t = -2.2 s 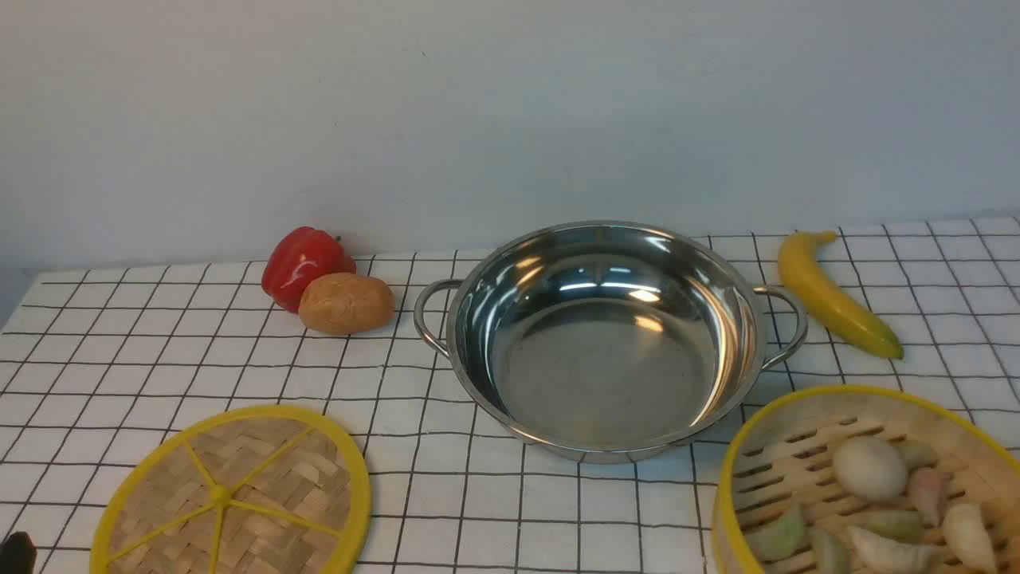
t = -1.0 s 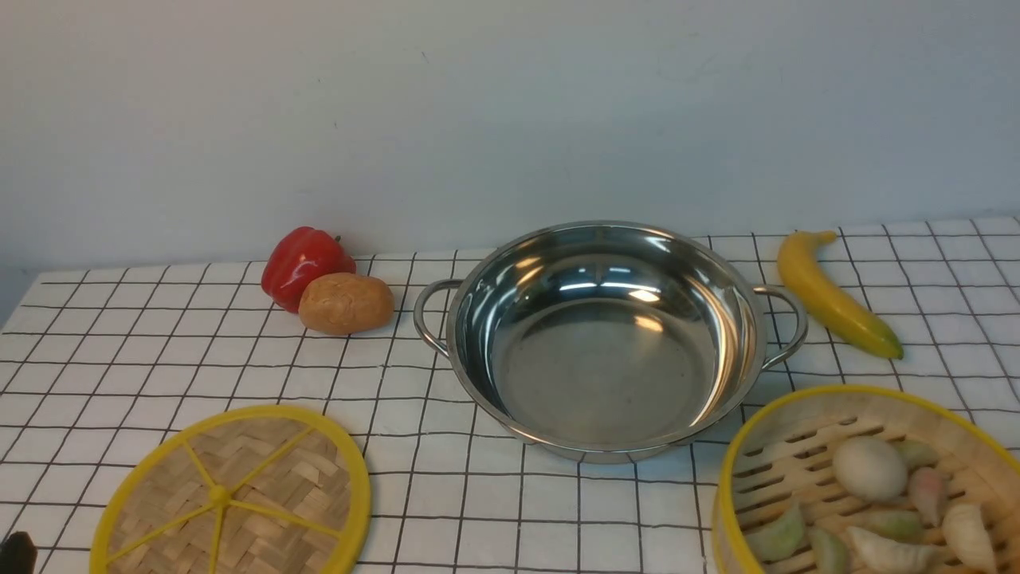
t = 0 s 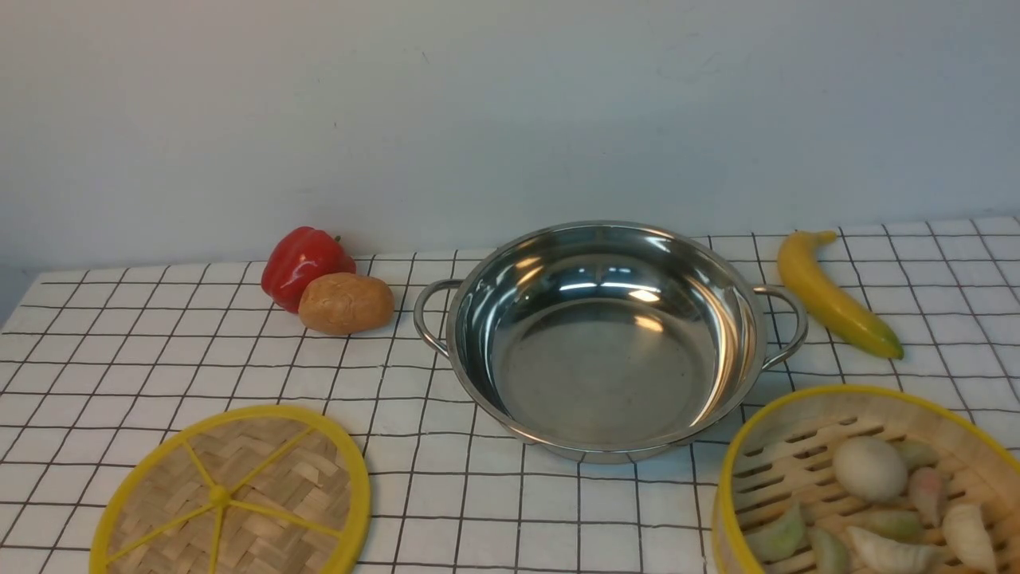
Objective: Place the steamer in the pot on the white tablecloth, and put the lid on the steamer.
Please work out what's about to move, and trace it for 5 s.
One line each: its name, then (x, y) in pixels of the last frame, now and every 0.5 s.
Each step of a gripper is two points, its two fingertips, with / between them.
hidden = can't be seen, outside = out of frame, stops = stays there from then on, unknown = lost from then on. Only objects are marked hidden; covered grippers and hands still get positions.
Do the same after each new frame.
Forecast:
robot's left gripper: outside outside (55, 485)/(100, 480) (173, 538)/(209, 538) (177, 537)/(213, 536) (178, 536)/(214, 535) (179, 528)/(215, 527) stops
robot's right gripper: outside outside outside outside outside outside outside outside outside (1014, 518)/outside outside

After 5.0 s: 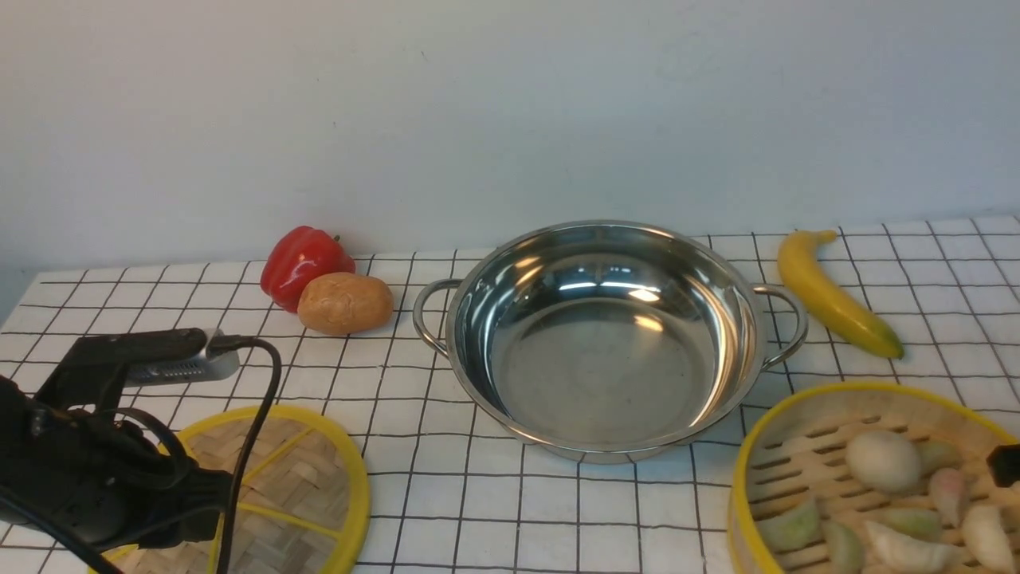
bamboo steamer with dumplings: (900, 512) (920, 529) (914, 509) (793, 353) (650, 259) (617, 292) (610, 310) (609, 325) (604, 335) stops
robot's left gripper: (181, 525)/(216, 524) (183, 524)/(219, 523) (183, 524)/(219, 523) (184, 524)/(219, 523) (185, 524)/(220, 522) (185, 524)/(220, 522) (185, 524)/(221, 522) (186, 523)/(221, 521) (186, 523)/(221, 521) (190, 498)/(225, 495) (187, 461)/(222, 458)
robot's right gripper: outside outside outside (972, 327)/(986, 330) (749, 217)/(760, 218) (714, 270)/(725, 271) (710, 278)/(721, 278) (713, 294)/(724, 294) (698, 291)/(721, 293) (690, 274)/(739, 277) (749, 114)/(807, 114)

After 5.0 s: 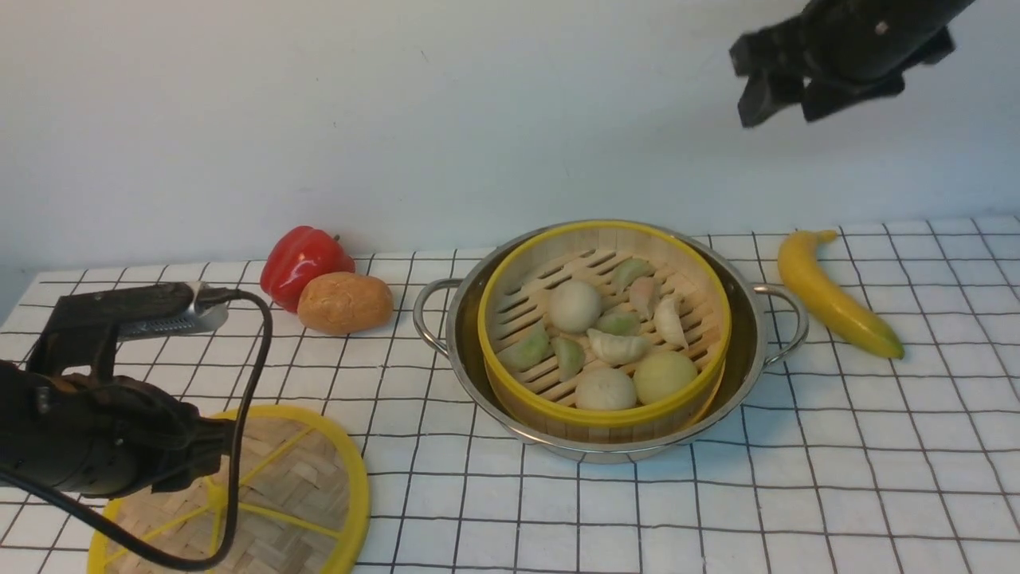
yellow-rimmed woven lid: (229, 505) (229, 505) (220, 502) (291, 447) (505, 326) (573, 307) (604, 314) stops
robot's left gripper: (187, 461)/(222, 458) (206, 490)/(240, 487) (211, 497)/(243, 495) (174, 414)/(192, 416) (505, 246)/(520, 252) (606, 266)/(620, 275) (606, 276)/(619, 285) (603, 277)/(616, 285) (595, 271)/(619, 287) (566, 159)/(626, 199) (367, 52)/(367, 52)
robot's right gripper: (749, 114)/(807, 114) outside outside outside outside outside outside outside outside outside outside

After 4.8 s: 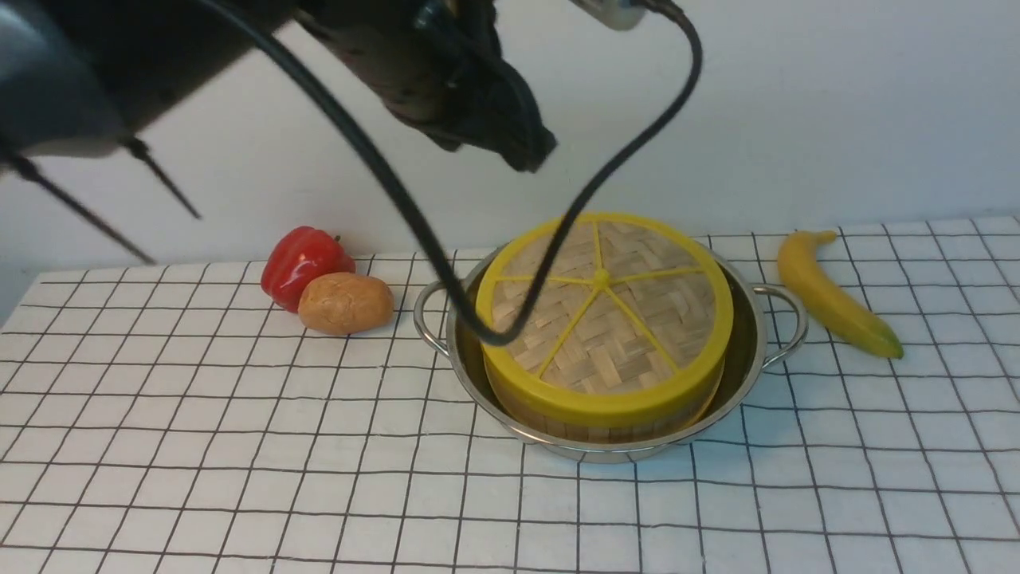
robot's left gripper: (469, 114)/(482, 124) (191, 21)/(191, 21) (33, 394)/(33, 394) outside outside outside outside outside stops

